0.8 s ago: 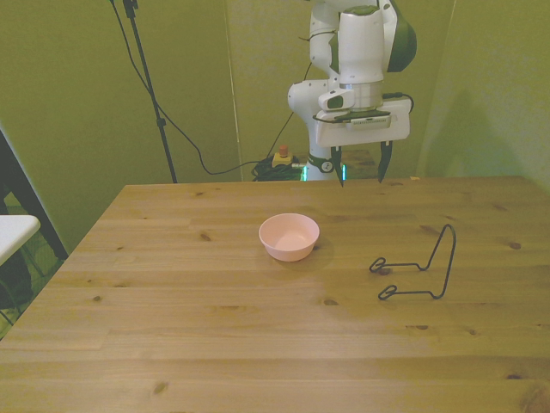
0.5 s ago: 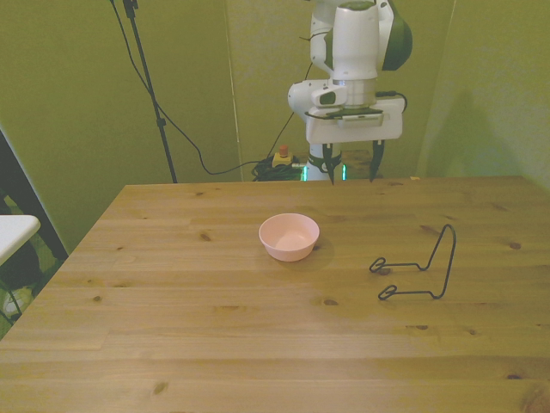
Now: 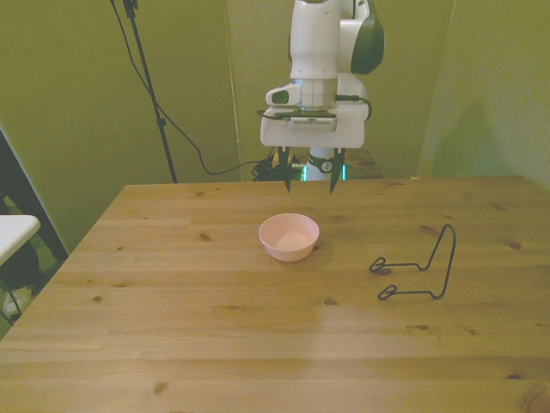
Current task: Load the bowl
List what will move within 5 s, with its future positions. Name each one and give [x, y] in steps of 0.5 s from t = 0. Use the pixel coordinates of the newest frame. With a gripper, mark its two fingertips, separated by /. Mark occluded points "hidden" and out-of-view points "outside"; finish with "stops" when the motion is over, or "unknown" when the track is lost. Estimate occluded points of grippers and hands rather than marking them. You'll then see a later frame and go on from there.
pink bowl: [289, 237] [289, 237] [289, 237] [289, 237] [291, 238] [297, 231] [317, 208] [360, 207] [397, 215] [415, 230] [425, 244]
gripper: [290, 187]/[328, 188] [299, 226]/[337, 229] [302, 240]/[339, 244] [307, 241]/[334, 244] [314, 243]/[322, 243] [323, 231]/[324, 231] [339, 186]/[339, 186] [389, 192]/[389, 192] [426, 194]/[426, 194] [428, 206]/[428, 206] [440, 218]/[440, 218]

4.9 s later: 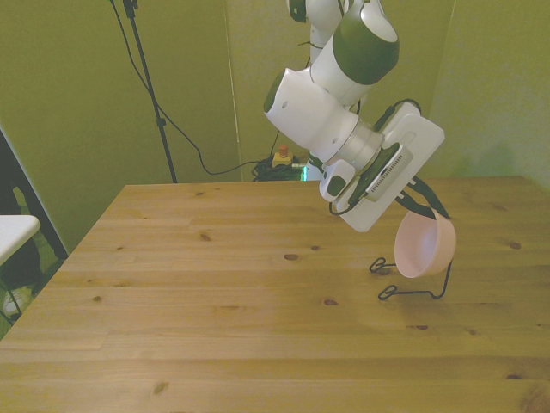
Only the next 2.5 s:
pink bowl: [425, 244] [423, 247] [420, 251] [418, 254] stops
gripper: [441, 217]/[441, 217] [436, 222]/[436, 222] [435, 227]/[435, 227] [434, 230]/[434, 230] [434, 233]/[434, 233] [431, 235]/[436, 229]

